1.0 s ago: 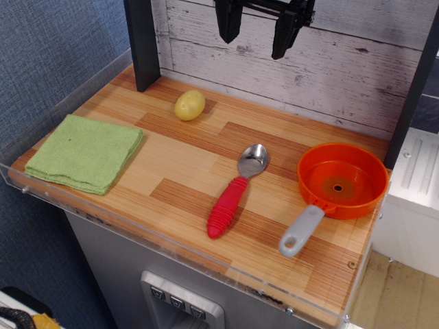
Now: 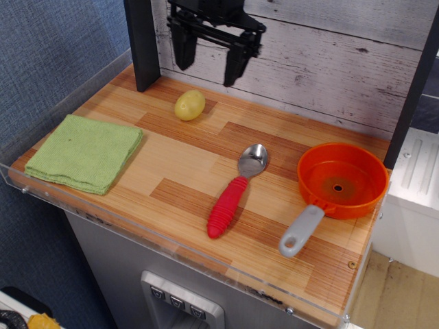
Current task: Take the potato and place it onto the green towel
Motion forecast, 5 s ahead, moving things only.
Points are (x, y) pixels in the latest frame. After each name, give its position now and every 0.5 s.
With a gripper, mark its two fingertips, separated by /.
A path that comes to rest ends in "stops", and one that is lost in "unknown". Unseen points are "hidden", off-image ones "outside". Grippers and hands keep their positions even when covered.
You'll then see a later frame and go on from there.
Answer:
yellow potato: (190, 106) (190, 106) (190, 106) (190, 105) (189, 105) (181, 103) (161, 90) (114, 107) (75, 129) (76, 134) (75, 137)
black gripper: (183, 69)/(228, 86) (176, 74)/(214, 91) (171, 93)/(206, 110) (174, 98)/(206, 115) (174, 108)/(201, 122) (166, 107)/(193, 121) (147, 94)/(176, 106) (99, 114)/(132, 124) (58, 138)/(95, 144) (52, 143)/(95, 148) (46, 143)/(92, 148)

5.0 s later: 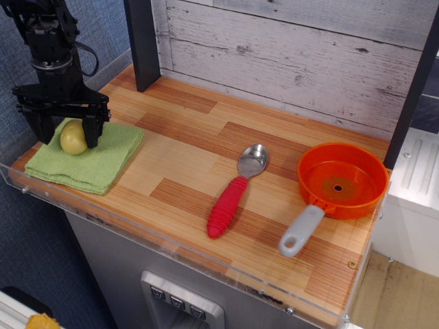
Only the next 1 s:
black gripper: (46, 143)/(92, 148) (51, 112)/(98, 118) (83, 72)/(130, 78)

